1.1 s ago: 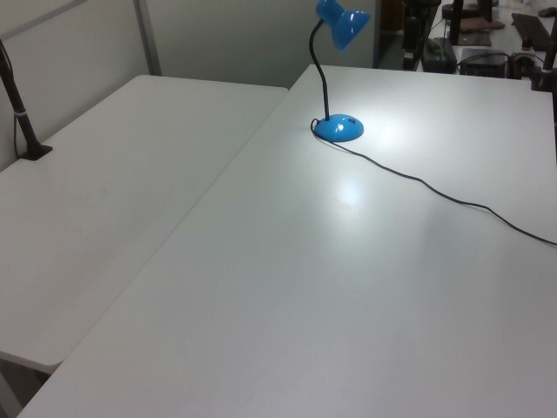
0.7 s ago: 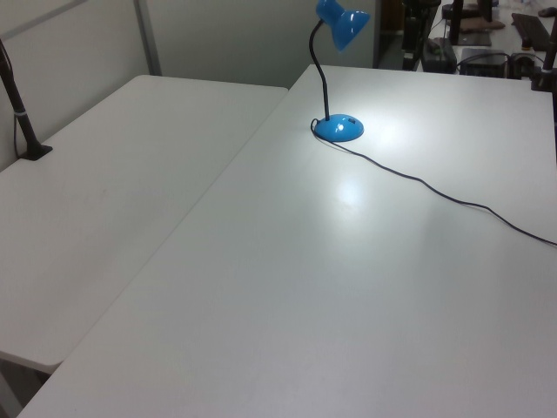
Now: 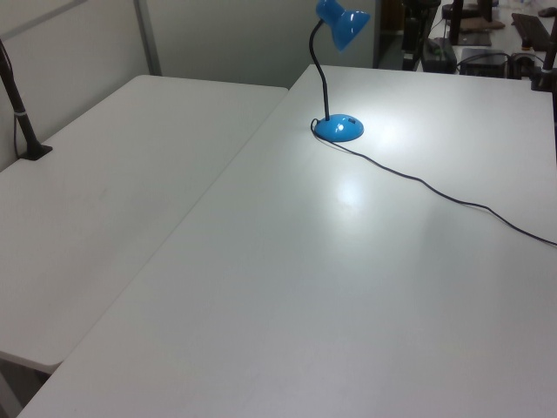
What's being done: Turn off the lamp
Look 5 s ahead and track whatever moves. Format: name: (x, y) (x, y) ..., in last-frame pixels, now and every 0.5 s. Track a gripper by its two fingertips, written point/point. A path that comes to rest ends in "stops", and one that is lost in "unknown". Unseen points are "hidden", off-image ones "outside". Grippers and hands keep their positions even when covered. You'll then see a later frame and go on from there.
gripper: (416, 56)/(407, 70) (418, 58)/(418, 72) (433, 52)/(434, 70) (415, 93)/(415, 95) (381, 108)/(381, 108) (365, 111)/(365, 111) (358, 118)/(357, 118) (356, 120)/(356, 120) (353, 114)/(353, 115) (351, 118)/(351, 118) (352, 120)/(352, 121)

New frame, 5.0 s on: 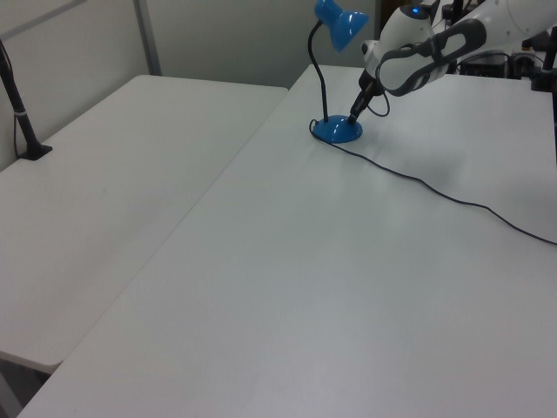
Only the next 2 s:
gripper: (352, 120)/(352, 121) (356, 123)/(356, 124) (373, 124)/(373, 124) (420, 76)/(416, 83) (434, 55)/(431, 65)

